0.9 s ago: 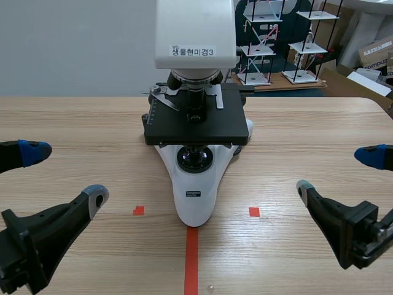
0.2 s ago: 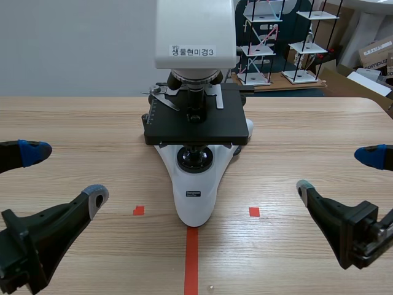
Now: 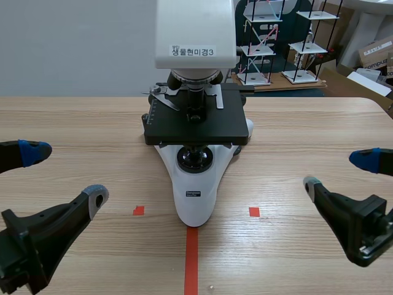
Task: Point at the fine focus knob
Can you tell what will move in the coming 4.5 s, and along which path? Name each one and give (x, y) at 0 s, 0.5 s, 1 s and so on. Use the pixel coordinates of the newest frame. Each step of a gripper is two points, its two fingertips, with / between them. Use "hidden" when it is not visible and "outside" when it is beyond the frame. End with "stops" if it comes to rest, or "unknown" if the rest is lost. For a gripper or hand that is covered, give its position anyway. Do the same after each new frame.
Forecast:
robot's right gripper: (318, 182)/(362, 159) (359, 146)/(363, 144) (377, 95)/(378, 95) (321, 88)/(321, 88) (297, 91)/(297, 91) (290, 94)/(291, 94) stops

